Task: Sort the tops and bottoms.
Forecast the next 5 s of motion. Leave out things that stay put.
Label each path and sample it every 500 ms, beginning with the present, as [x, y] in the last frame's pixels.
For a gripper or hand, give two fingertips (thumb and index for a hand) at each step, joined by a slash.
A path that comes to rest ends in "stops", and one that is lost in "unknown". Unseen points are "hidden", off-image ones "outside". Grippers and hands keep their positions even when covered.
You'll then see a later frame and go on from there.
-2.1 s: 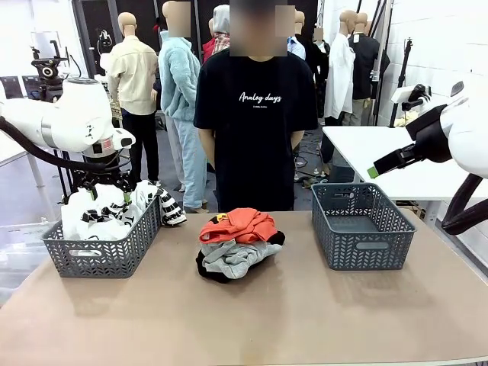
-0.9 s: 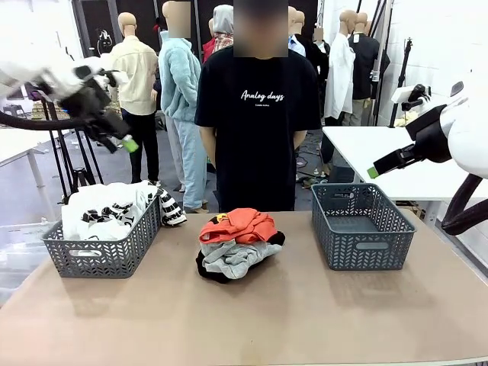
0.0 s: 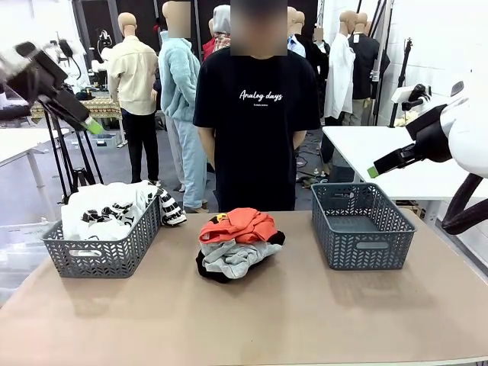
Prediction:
robot's left gripper: [103, 139]/[88, 138] [89, 133]/[74, 124] [91, 148]/[76, 139] stops
robot's right gripper: [401, 165]/[372, 174] [401, 165]/[372, 174] [401, 165]/[372, 174] [357, 133]/[331, 143] [289, 161]/[268, 169] [289, 153]/[268, 160] [269, 174]/[249, 180] [258, 196]/[239, 202] [258, 214]/[240, 220] [259, 220]/[242, 226] [254, 226]/[244, 229]

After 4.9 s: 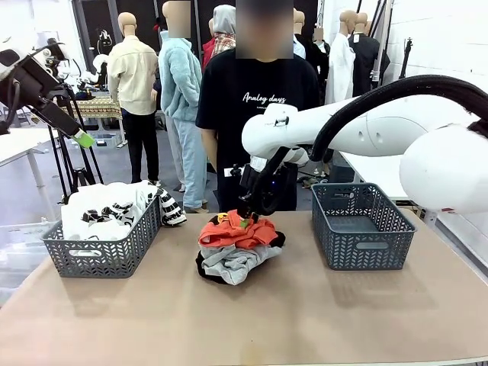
orange printed top: [238, 230] [237, 230] [234, 211] [231, 190] [230, 178] [236, 164] [244, 139] [241, 136] stops
hand on the right: outside outside outside outside outside outside outside [297, 202]/[300, 209] [299, 203]/[302, 210] [304, 205]/[307, 212] [308, 207]/[312, 213]
robot's right gripper: [255, 226]/[243, 229] [249, 226]/[246, 226] [247, 217]/[245, 218] [236, 144]/[234, 145] [234, 130]/[232, 130] [235, 130]/[233, 131] [247, 61]/[245, 62] stops

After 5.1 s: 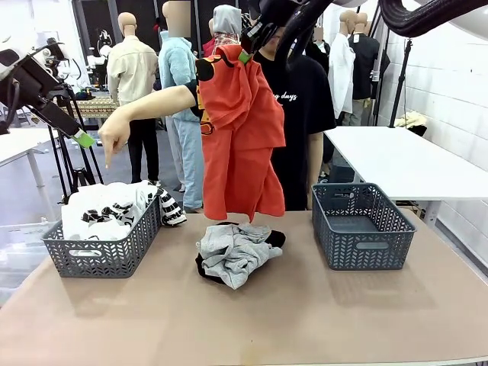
orange printed top: [240, 134] [240, 134] [240, 134] [240, 134] [236, 139] [182, 129] [158, 125] [157, 134] [137, 135] [112, 120] [96, 118]
hand on the left: [117, 150]/[108, 168] [119, 153]/[111, 171] [114, 153]/[106, 170] [114, 154]/[106, 171] [116, 154]/[108, 170] [113, 149]/[105, 165] [111, 146]/[104, 162] [117, 144]/[110, 158] [158, 154]/[153, 164] [197, 181]/[193, 188] [211, 200]/[206, 207]
hand on the right: [309, 207]/[313, 213] [306, 206]/[311, 213] [300, 206]/[305, 213] [298, 207]/[302, 213] [299, 207]/[304, 213] [299, 207]/[304, 213] [298, 207]/[302, 213] stops
robot's left gripper: [90, 145]/[75, 136] [90, 145]/[75, 136] [90, 145]/[75, 136] [57, 137]/[39, 124] [4, 124]/outside [8, 126]/outside stops
robot's right gripper: [246, 60]/[244, 61] [246, 60]/[244, 61] [246, 60]/[244, 61] [246, 60]/[244, 62] [246, 61]/[244, 62] [182, 68]/[180, 69] [164, 43]/[163, 45] [164, 52]/[163, 54] [124, 59]/[123, 62] [107, 27]/[106, 30] [95, 51]/[94, 54]

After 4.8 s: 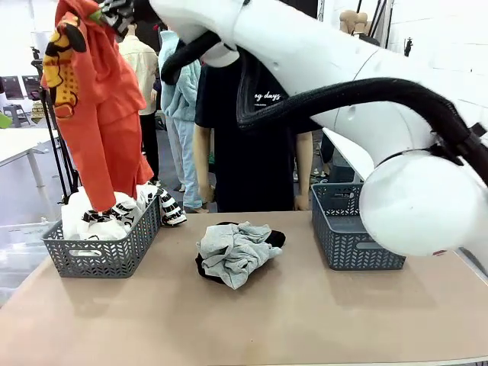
orange printed top: [97, 107] [96, 136] [95, 165] [95, 190] [96, 208] [96, 218] [95, 221] [96, 218] stops
robot's right gripper: [97, 16]/[96, 19] [100, 100]/[98, 103] [105, 116]/[103, 119] [101, 136]/[100, 139] [114, 183]/[113, 185] [113, 204]/[113, 206] [116, 218]/[115, 220] [118, 202]/[113, 213] [119, 180]/[110, 199] [121, 170]/[112, 190] [139, 173]/[129, 192]

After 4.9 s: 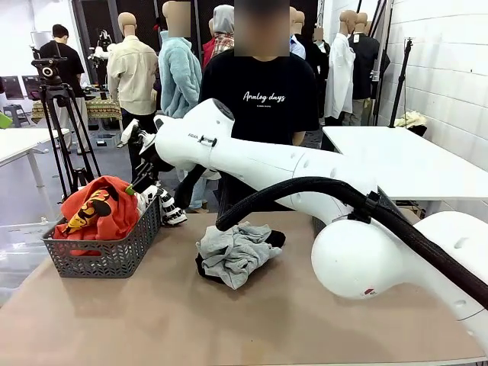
robot's right gripper: [139, 172]/[129, 192] [128, 168]/[116, 183] [130, 167]/[117, 179] [129, 167]/[117, 180] [129, 167]/[117, 180] [129, 167]/[117, 180] [131, 149]/[120, 161] [179, 115]/[166, 124] [184, 108]/[170, 117] [209, 84]/[194, 91] [233, 67]/[217, 72]

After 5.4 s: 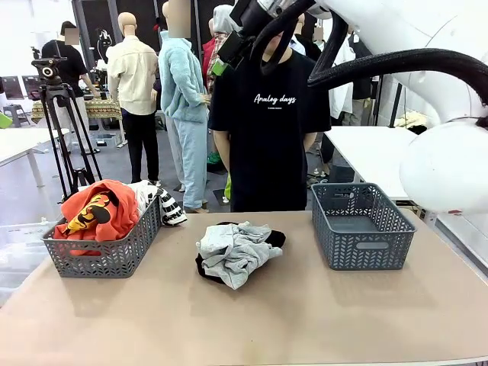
robot's left gripper: [8, 126]/outside [8, 126]/outside [8, 126]/outside [8, 125]/outside [8, 125]/outside [8, 126]/outside [8, 126]/outside [8, 125]/outside [78, 143]/[60, 127] [103, 149]/[84, 133] [159, 149]/[138, 133]
robot's right gripper: [233, 68]/[217, 73] [248, 80]/[232, 84] [308, 38]/[287, 31] [351, 12]/outside [347, 15]/[325, 4] [380, 63]/[355, 49] [383, 111]/[353, 102] [398, 124]/[367, 118] [386, 132]/[356, 125] stops

